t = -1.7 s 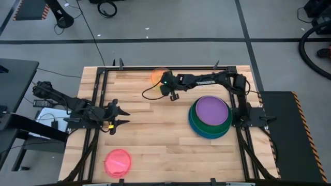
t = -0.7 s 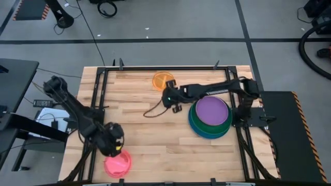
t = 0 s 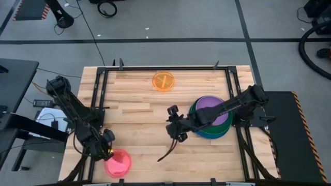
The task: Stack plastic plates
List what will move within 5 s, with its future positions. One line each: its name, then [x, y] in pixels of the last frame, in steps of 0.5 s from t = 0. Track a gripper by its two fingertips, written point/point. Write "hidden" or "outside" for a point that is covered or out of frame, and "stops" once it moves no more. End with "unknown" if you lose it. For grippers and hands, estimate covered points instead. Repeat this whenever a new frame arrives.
pink plastic plate: [118, 163] [122, 166] [126, 169] [129, 172] [130, 172] [132, 172] [134, 164] [135, 151] [136, 143] [136, 143] [139, 144]
robot's left gripper: [107, 147]/[110, 152] [110, 155]/[112, 159] [116, 162]/[118, 164] [115, 167]/[118, 169] [117, 170]/[118, 171] [118, 170]/[118, 170] [126, 156]/[126, 156] [126, 136]/[126, 136] [124, 133]/[126, 135] [122, 134]/[125, 137] [122, 139]/[126, 141]
robot's right gripper: [168, 126]/[166, 121] [168, 123]/[166, 119] [168, 123]/[166, 119] [168, 125]/[167, 120] [170, 127]/[169, 122] [177, 131]/[175, 127] [178, 134]/[176, 130] [177, 136]/[176, 131] [173, 136]/[172, 131] [177, 141]/[176, 135] [179, 143]/[177, 138]

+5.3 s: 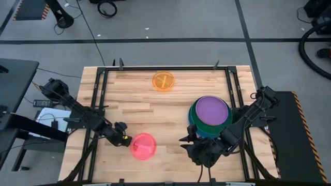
pink plastic plate: [143, 146] [143, 147] [143, 147] [143, 147] [143, 147] [142, 143] [141, 131] [141, 116] [142, 108] stops
robot's left gripper: [126, 143]/[130, 144] [129, 143]/[133, 144] [131, 143]/[135, 144] [132, 143]/[135, 144] [131, 142]/[133, 143] [131, 143]/[131, 143] [130, 128]/[130, 128] [131, 111]/[131, 111] [131, 105]/[131, 105] stops
robot's right gripper: [181, 145]/[179, 140] [182, 145]/[180, 139] [183, 144]/[182, 139] [184, 144]/[183, 139] [184, 144]/[182, 138] [183, 142]/[181, 137] [169, 141]/[167, 136] [159, 121]/[156, 114] [153, 119]/[149, 114] [151, 115]/[148, 113] [147, 113]/[147, 113]

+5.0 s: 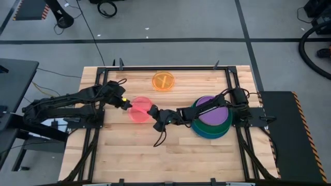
pink plastic plate: [141, 110] [146, 98] [157, 82] [161, 81] [162, 81] [163, 81] [163, 81] [163, 81] [163, 81] [163, 80] [173, 85]
orange plastic plate: [163, 81] [163, 81] [163, 81] [163, 81] [163, 81] [163, 81] [163, 81] [163, 81] [163, 81] [163, 80] [173, 86]
robot's left gripper: [131, 106]/[132, 106] [125, 97]/[128, 100] [126, 91]/[127, 98] [130, 95]/[129, 103] [130, 98]/[129, 106] [131, 105]/[129, 113] [133, 100]/[133, 107] [133, 99]/[133, 104] stops
robot's right gripper: [147, 113]/[147, 113] [149, 109]/[149, 109] [164, 80]/[164, 80] [166, 84]/[165, 82] [166, 87]/[165, 81] [164, 87]/[165, 81] [178, 97]/[178, 93] [171, 93]/[171, 89] [170, 91]/[169, 88] [169, 89]/[168, 88] [175, 95]/[175, 95]

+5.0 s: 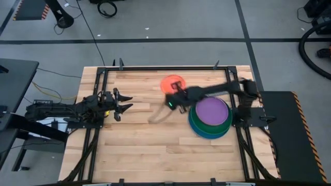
pink plastic plate: [173, 85] [211, 107] [210, 115] [214, 110] stops
orange plastic plate: [173, 86] [211, 108] [210, 115] [214, 111] stops
robot's left gripper: [132, 98]/[133, 104] [132, 98]/[133, 104] [133, 98]/[133, 104] [133, 98]/[133, 104] [133, 98]/[133, 104] [133, 98]/[133, 104] [132, 98]/[133, 104] [133, 99]/[133, 105] [131, 108]/[130, 109] stops
robot's right gripper: [175, 95]/[175, 95] [210, 119]/[210, 118] [208, 128]/[209, 128] [213, 121]/[213, 121] [210, 124]/[211, 120] [200, 113]/[201, 107] [202, 102]/[202, 102] [207, 107]/[207, 107] stops

